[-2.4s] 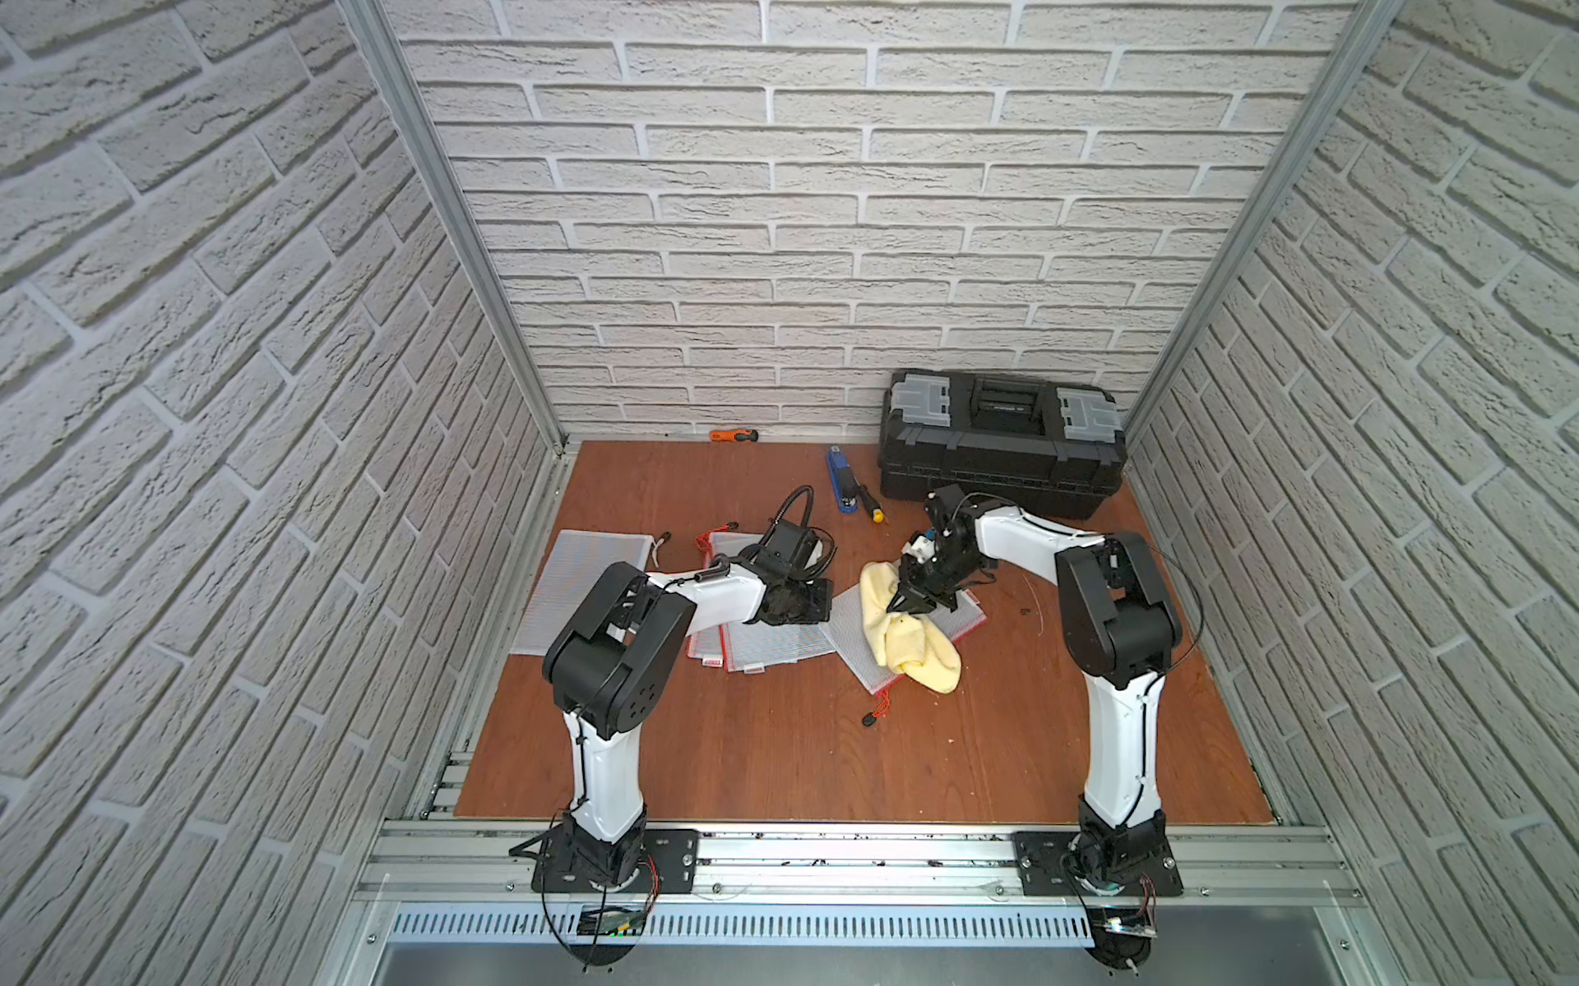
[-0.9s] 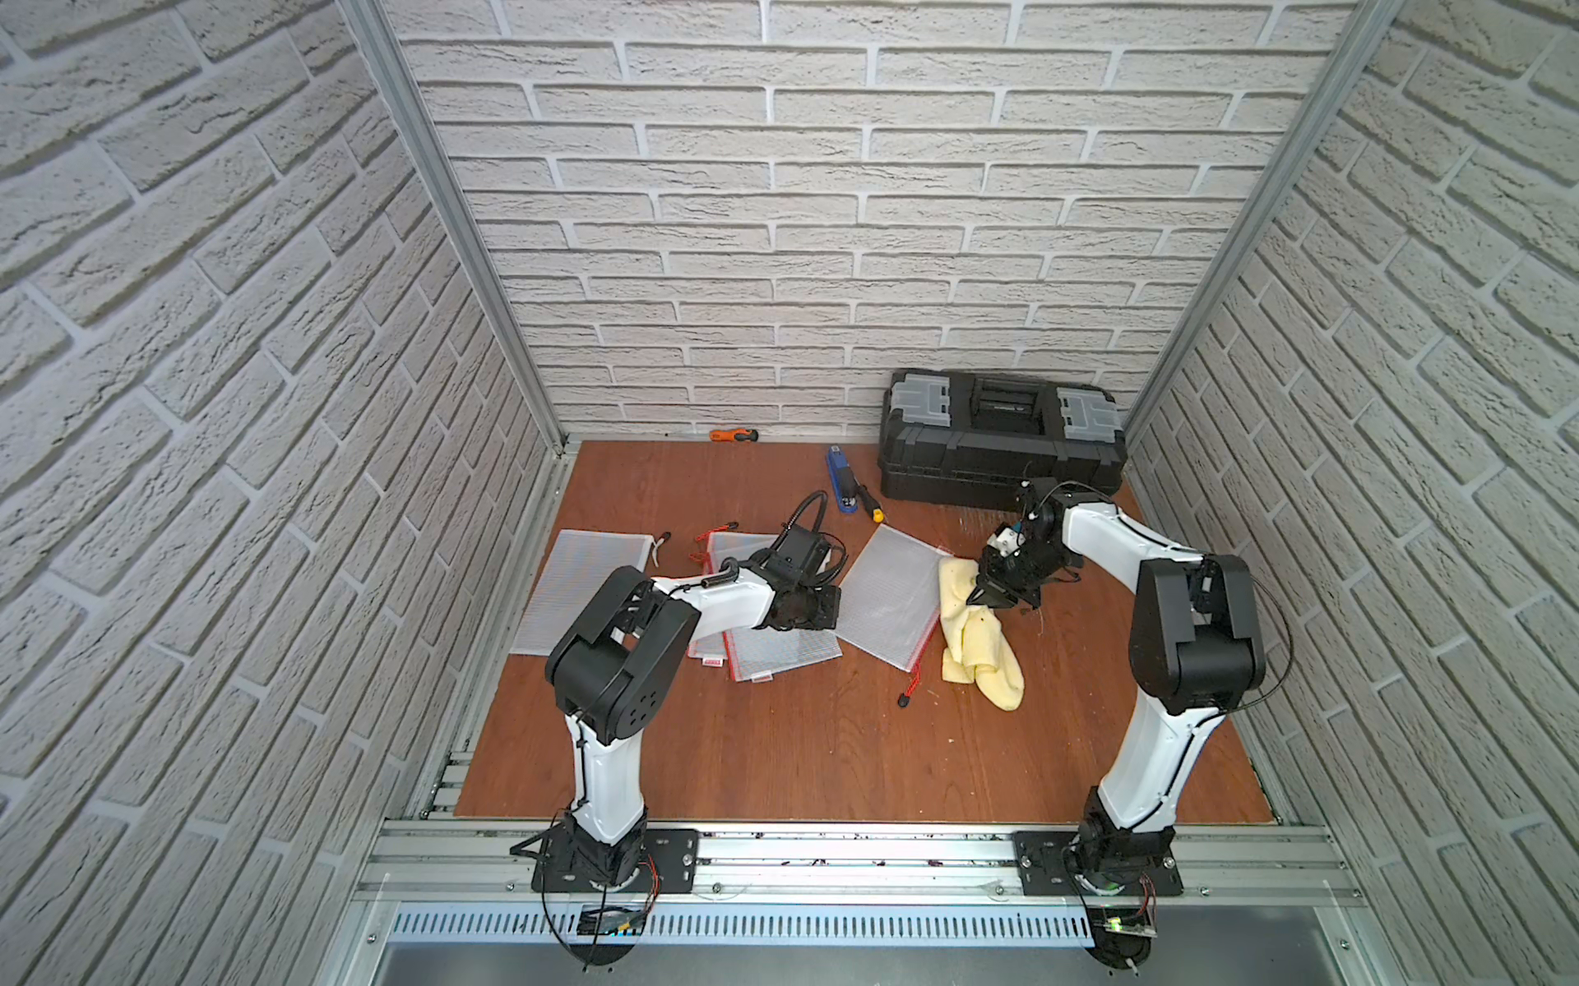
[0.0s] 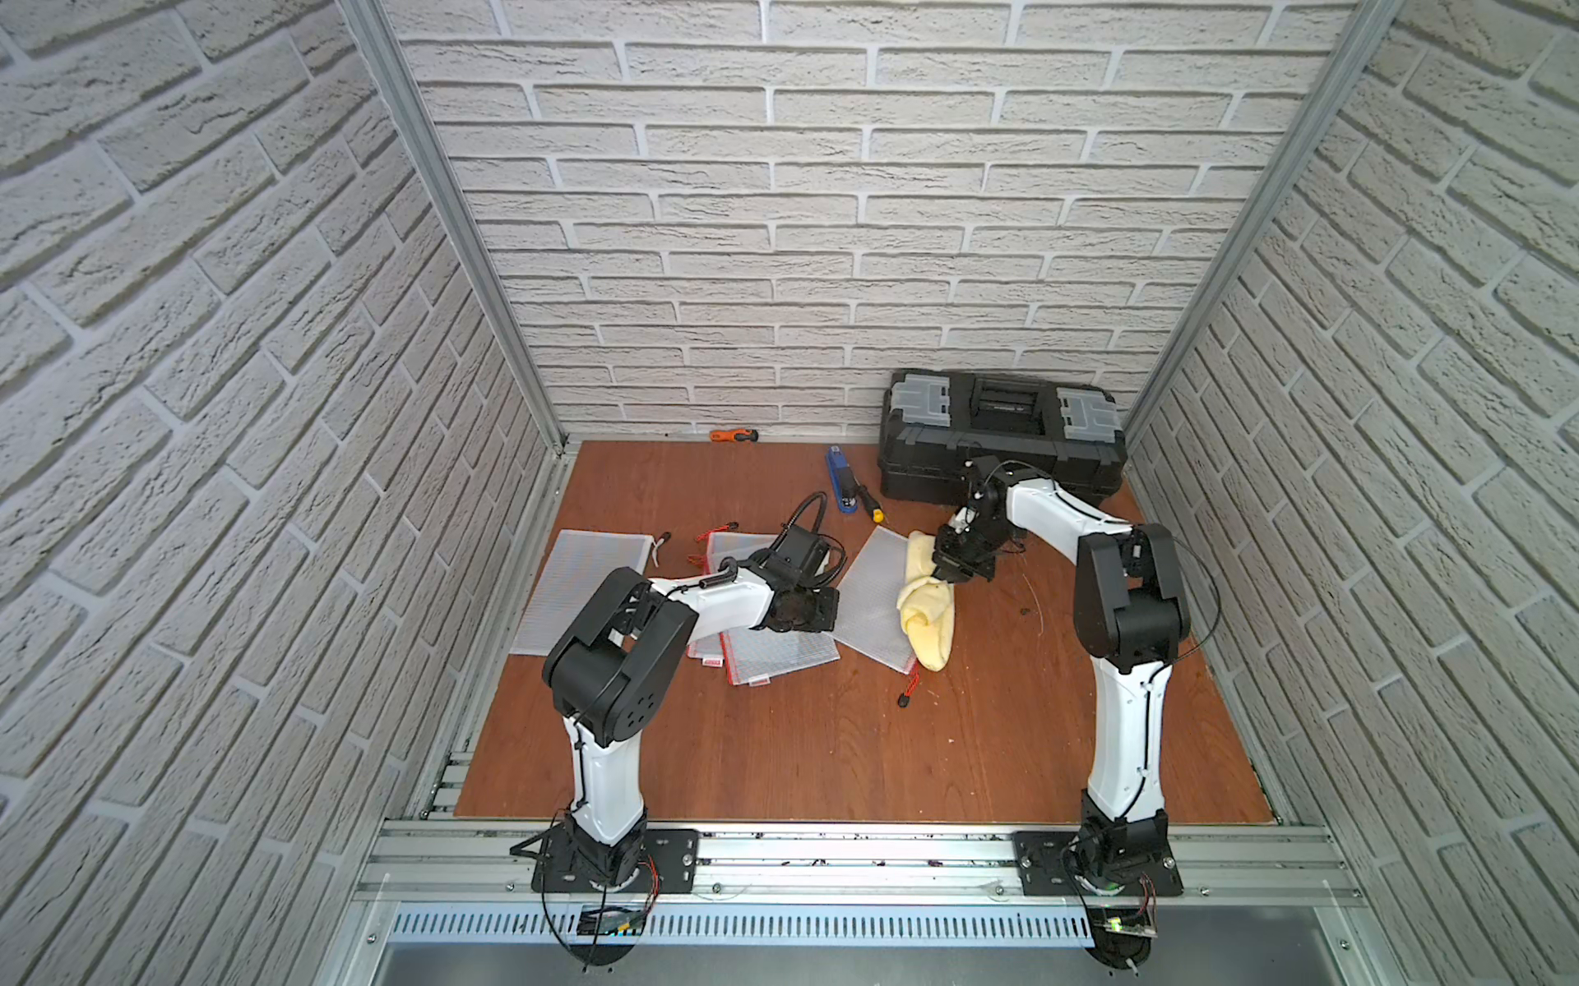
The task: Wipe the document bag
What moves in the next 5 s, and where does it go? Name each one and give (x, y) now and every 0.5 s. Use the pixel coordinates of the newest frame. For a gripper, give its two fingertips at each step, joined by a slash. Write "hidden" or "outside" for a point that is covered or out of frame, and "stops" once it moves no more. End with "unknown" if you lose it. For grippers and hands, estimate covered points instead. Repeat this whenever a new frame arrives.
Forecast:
yellow cloth: (925, 604) (920, 614) (908, 606) (957, 619) (922, 619) (954, 614) (902, 639) (972, 639) (930, 675) (989, 658) (1040, 631)
robot's left gripper: (825, 618)/(825, 618) (825, 619)/(826, 619) (825, 619)/(826, 619) (826, 621)/(826, 621) (830, 623)/(830, 623) (831, 625)/(832, 625) (831, 626)/(831, 626) (831, 625)/(831, 626) (831, 625)/(832, 626) (831, 626)/(831, 626) (860, 599)/(910, 639)
robot's right gripper: (934, 581)/(935, 582) (906, 582)/(907, 583) (913, 586)/(914, 586) (943, 590)/(945, 591) (882, 602)/(883, 603) (946, 588)/(947, 589) (868, 624)/(869, 624) (964, 609)/(965, 609) (893, 661)/(894, 661) (996, 623)/(997, 623) (1058, 608)/(1059, 609)

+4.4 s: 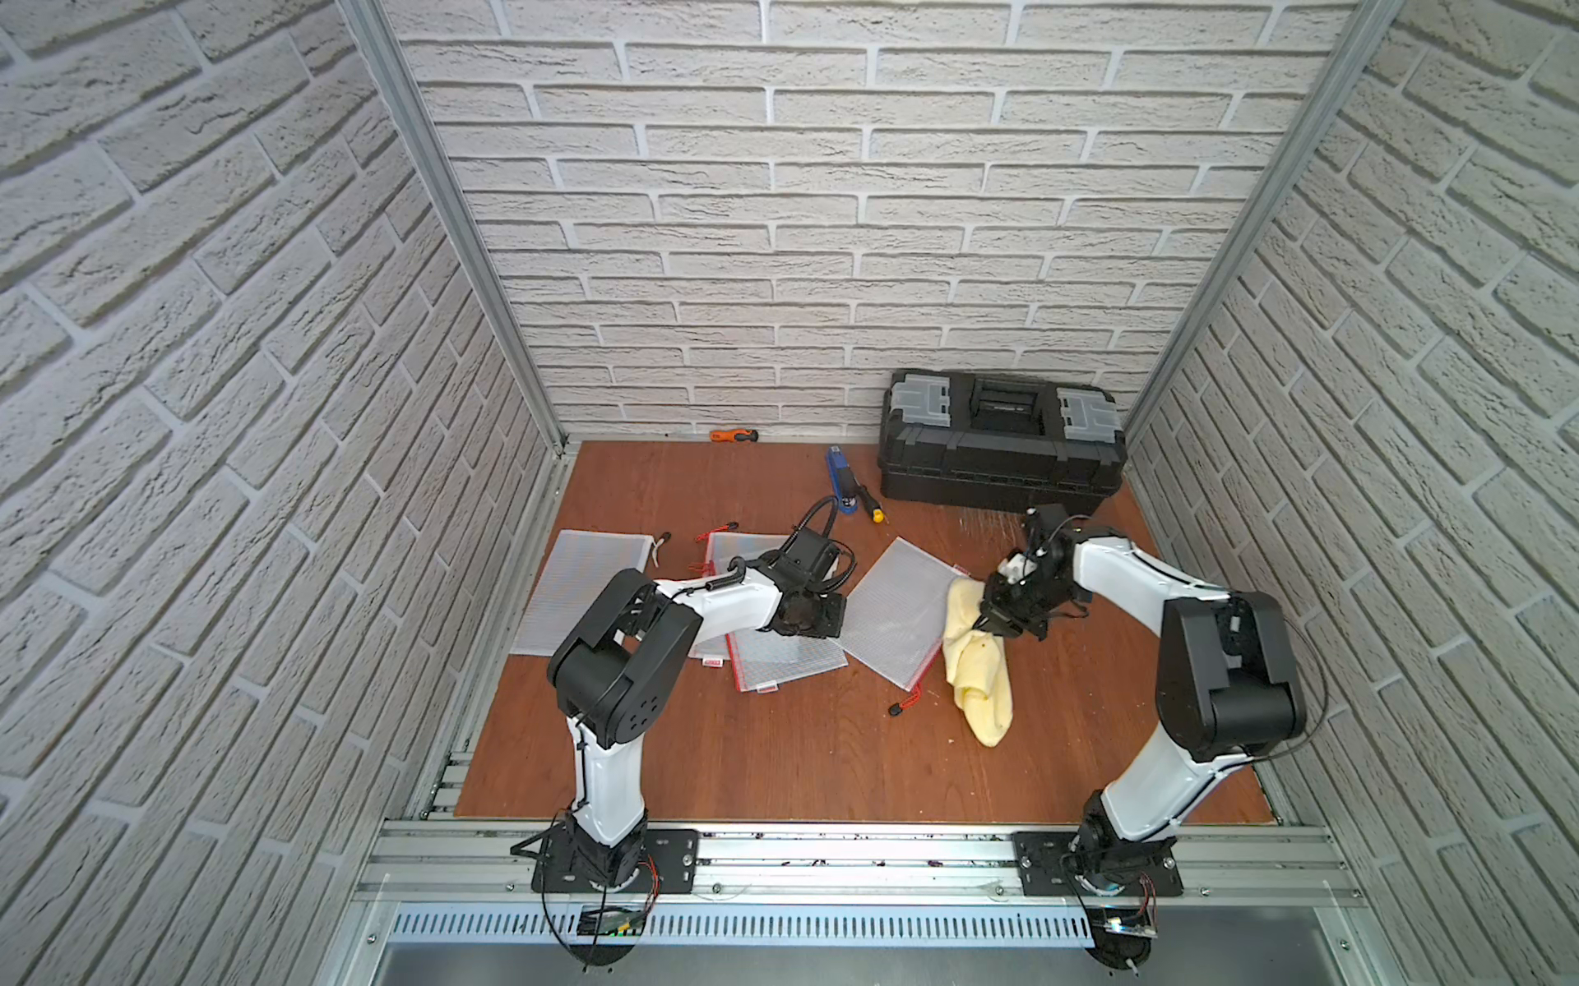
yellow cloth: (977, 666) (1039, 629) (1047, 639) (1048, 645) (1046, 646) (1046, 646) (1040, 643) (1027, 641) (1016, 645) stops
mesh document bag with red zipper: (903, 614) (898, 619) (893, 615) (891, 614) (891, 612) (900, 593) (803, 479) (640, 521) (591, 583) (569, 608) (563, 611)
robot's left gripper: (831, 626)/(832, 626) (838, 599)/(890, 631) (897, 632)/(929, 673) (900, 652)/(922, 683) (896, 661)/(909, 677) (898, 651)/(898, 652) (765, 511)/(766, 511) (618, 536)/(619, 536) (584, 582)/(586, 582) (568, 596)/(619, 605) (650, 573)/(697, 570)
robot's right gripper: (974, 632)/(975, 632) (1047, 605)/(1047, 606) (1062, 610)/(1063, 611) (1055, 623)/(1056, 624) (1055, 620)/(1055, 621) (1054, 620)/(1055, 620) (1050, 621)/(1050, 622) (1035, 619)/(1036, 620) (1021, 622)/(1022, 622) stops

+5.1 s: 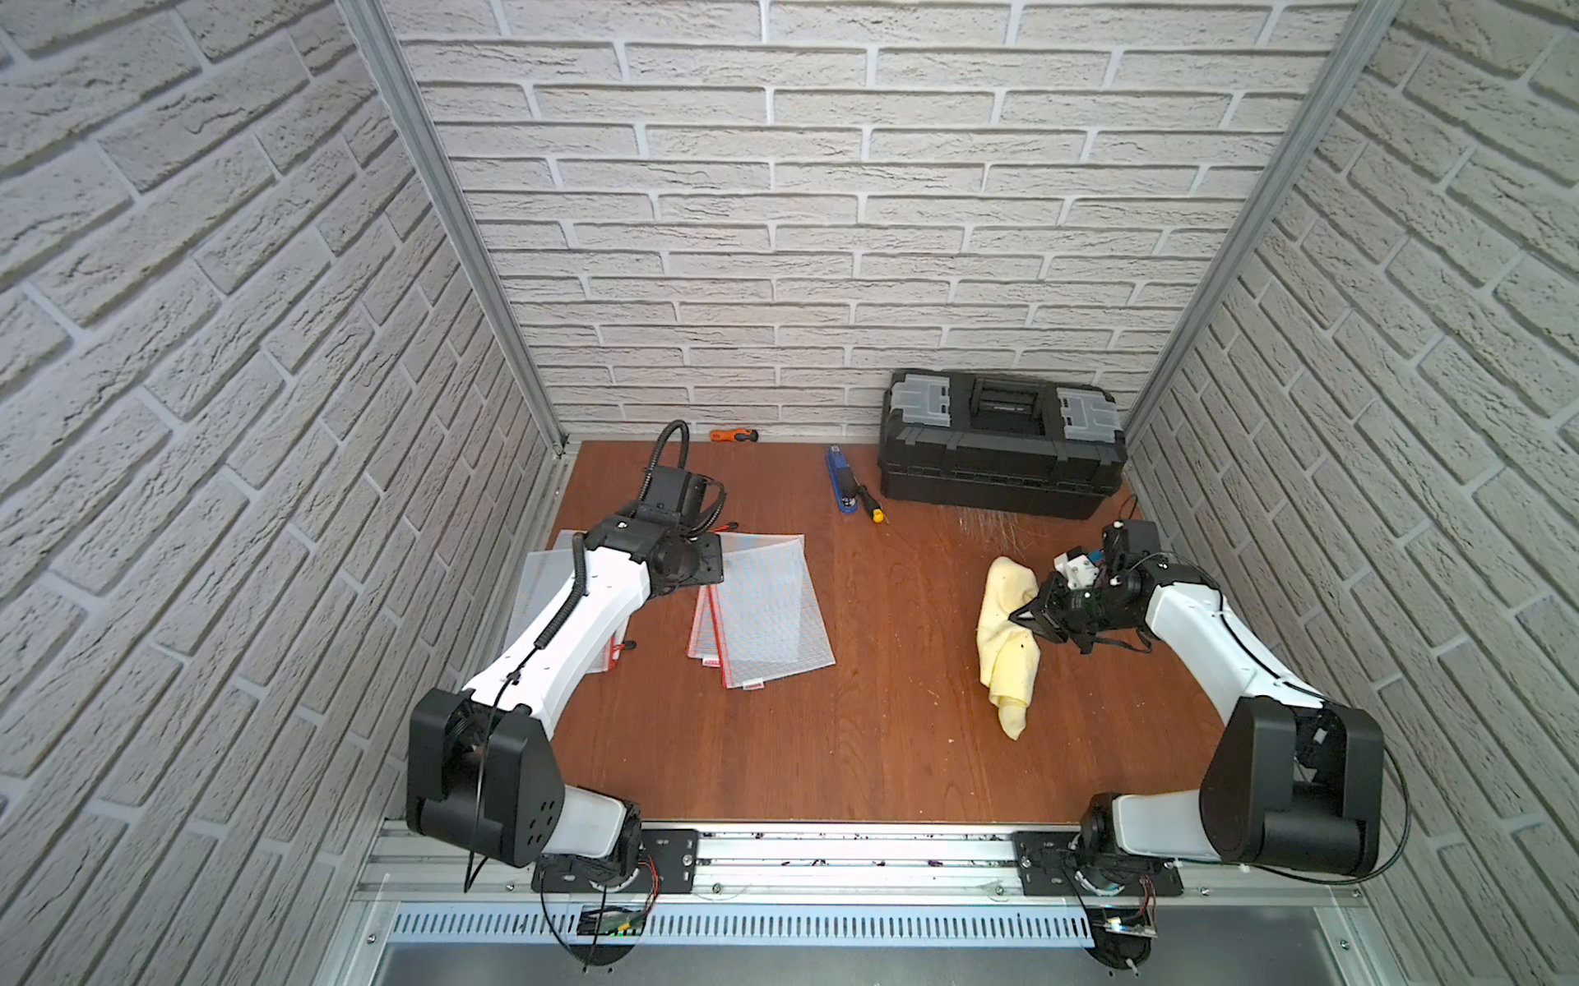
yellow cloth: (1007, 646) (1009, 648) (1007, 651) (1007, 653) (1007, 652) (1014, 628) (1000, 638) (966, 676) (962, 683) (960, 675) (928, 666)
mesh document bag with red zipper: (767, 614) (767, 614) (767, 614) (767, 614) (783, 608) (868, 597) (925, 657) (926, 653) (928, 653) (930, 648) (938, 643)
robot's left gripper: (677, 569)/(714, 564) (720, 596)/(748, 588) (715, 614)/(739, 606) (706, 628)/(727, 620) (729, 620)/(730, 619) (839, 574)/(840, 574) (884, 634)/(885, 634) (858, 617)/(880, 619) (881, 683)/(882, 684) (876, 700)/(877, 701) (879, 699)/(879, 699)
robot's right gripper: (1012, 620)/(1012, 621) (1013, 623)/(1014, 624) (1011, 625)/(1012, 626) (1009, 626)/(1010, 627) (1008, 626)/(1009, 626) (1018, 604)/(1019, 605) (1001, 611)/(1002, 611) (956, 655)/(956, 656) (949, 656)/(950, 657) (943, 648)/(944, 649) (904, 635)/(905, 635)

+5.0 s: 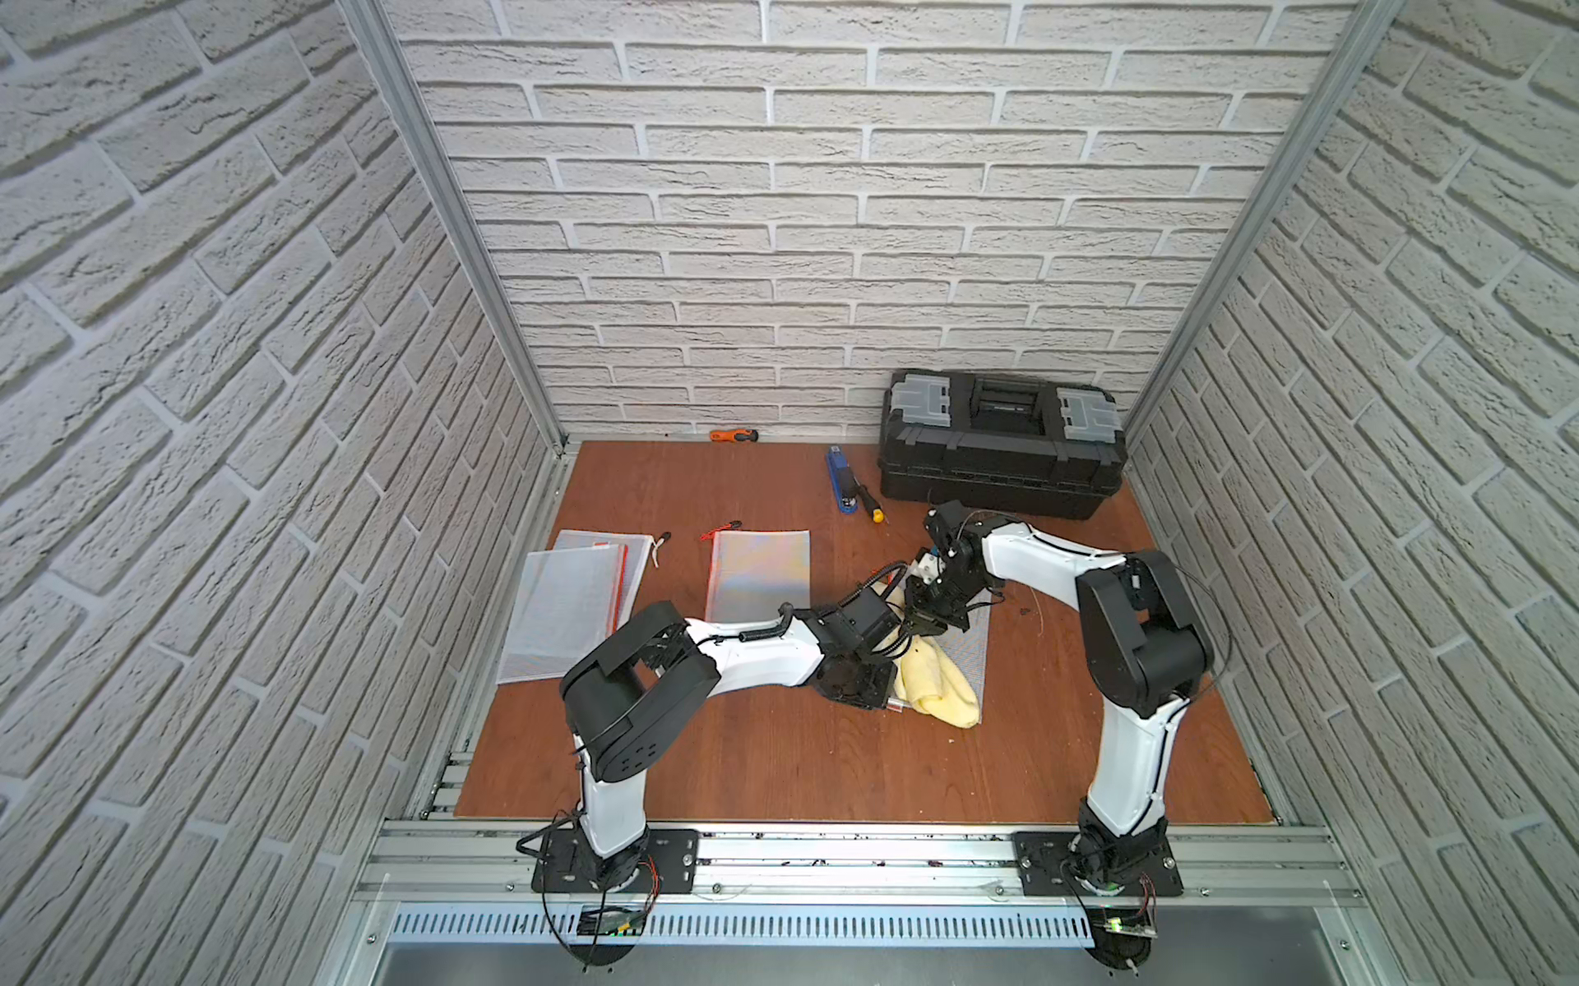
yellow cloth: (928, 666) (954, 637) (952, 635) (932, 649) (916, 661) (918, 661) (918, 661) (920, 651) (926, 616) (946, 629) (941, 645)
mesh document bag with red zipper: (938, 643) (969, 612) (970, 608) (949, 622) (933, 633) stops
robot's left gripper: (879, 699)/(879, 699) (881, 697)/(881, 697) (863, 667)/(878, 669) (868, 680)/(873, 681) (845, 659)/(859, 662) (855, 667)/(870, 671) (867, 667)/(875, 669) stops
robot's right gripper: (904, 635)/(905, 635) (957, 584)/(958, 585) (909, 639)/(910, 639) (895, 629)/(895, 630) (893, 632)/(894, 633) (893, 632)/(894, 633) (893, 632)/(894, 633) (893, 632)/(894, 633) (925, 584)/(926, 585) (912, 611)/(913, 612) (953, 603)/(954, 604)

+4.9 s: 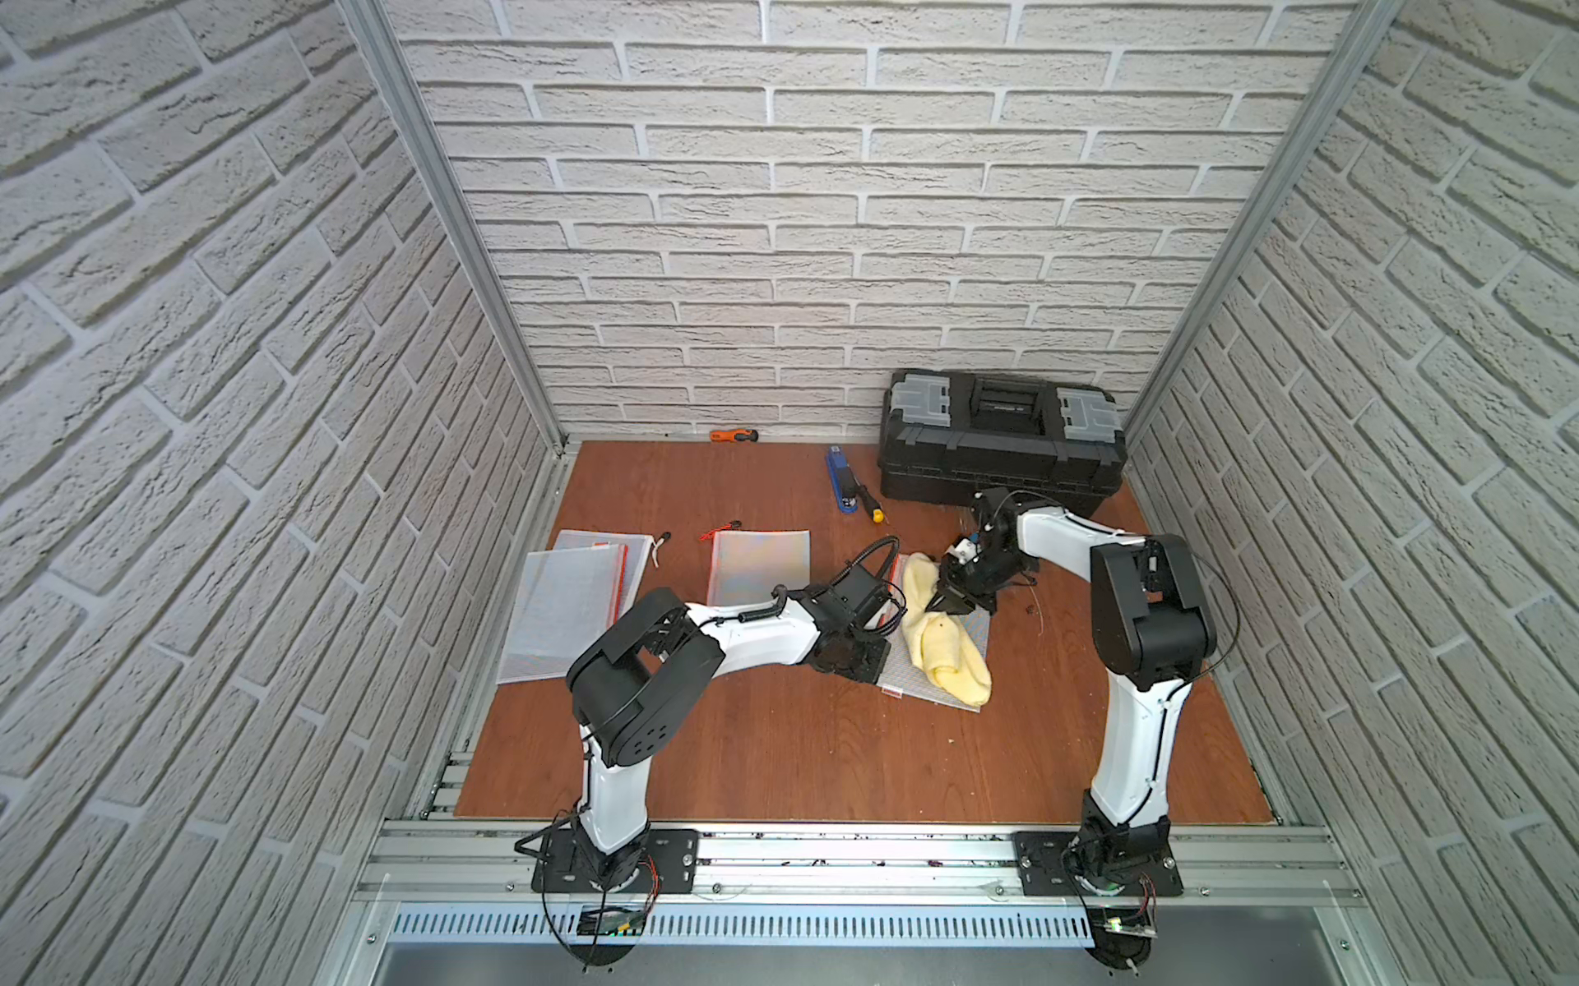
yellow cloth: (943, 638) (933, 669) (954, 676) (969, 661) (949, 647) (984, 627) (1000, 648) (1016, 669) stops
robot's left gripper: (871, 670)/(872, 670) (871, 670)/(872, 670) (870, 671)/(871, 671) (870, 670)/(870, 671) (867, 671)/(868, 671) (866, 671)/(867, 672) (836, 652)/(881, 666) (856, 628)/(887, 633) (860, 635)/(886, 639) (872, 637)/(882, 639) (871, 635)/(896, 638)
robot's right gripper: (931, 613)/(931, 613) (956, 611)/(957, 612) (914, 651)/(915, 651) (981, 632)/(982, 632) (911, 606)/(911, 607) (999, 607)/(999, 608) (1015, 608)/(1016, 608) (1013, 642)/(1013, 643) stops

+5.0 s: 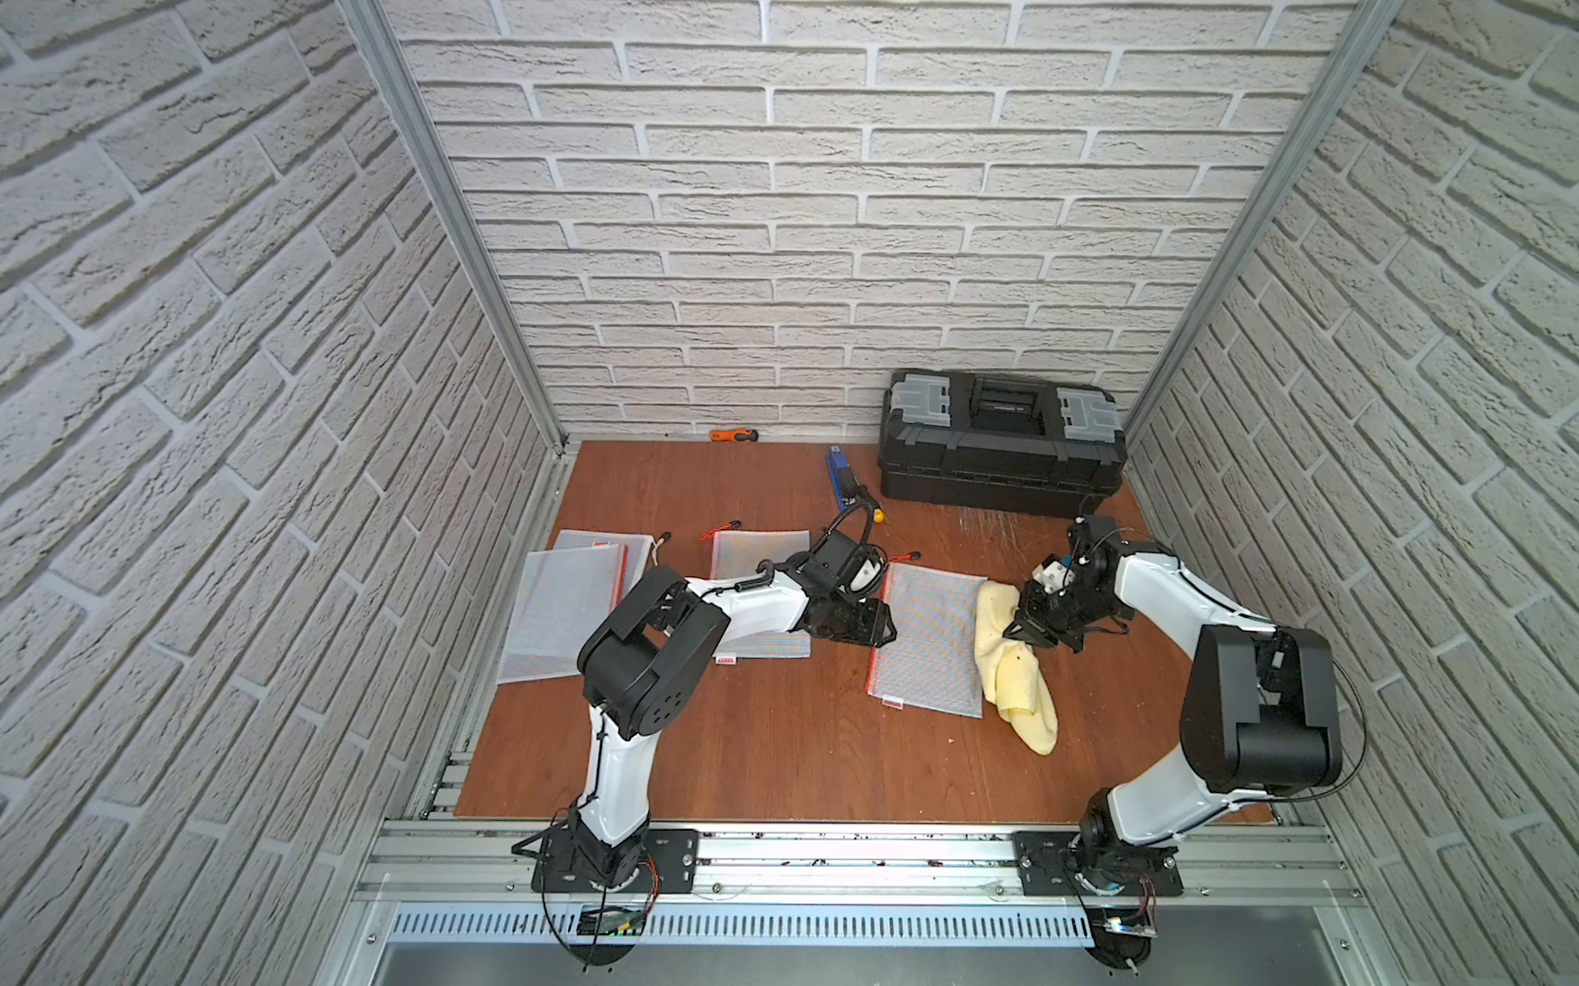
yellow cloth: (1014, 670) (1002, 690) (995, 685) (999, 646) (1006, 635) (1023, 643) (1024, 640) (936, 614) (901, 613) (902, 629) (903, 645)
mesh document bag with red zipper: (930, 638) (925, 638) (916, 640) (843, 582) (825, 529) (923, 578) (895, 622) (892, 625) (895, 629) (903, 635) (911, 640)
robot's left gripper: (871, 635)/(896, 638) (874, 635)/(895, 638) (880, 641)/(881, 641) (819, 589)/(820, 589) (775, 557)/(775, 557) (893, 594)/(894, 595) (906, 615)/(942, 646) (804, 603)/(805, 603) (827, 611)/(827, 611) (835, 635)/(836, 635) (838, 651)/(839, 651)
robot's right gripper: (1006, 637)/(1007, 638) (984, 661)/(985, 661) (978, 660)/(979, 661) (1001, 587)/(1002, 588) (1007, 608)/(1008, 609) (1026, 612)/(1027, 613) (1038, 607)/(1039, 607) (941, 574)/(942, 574) (882, 607)/(883, 607) (893, 622)/(894, 622) (886, 621)/(887, 621)

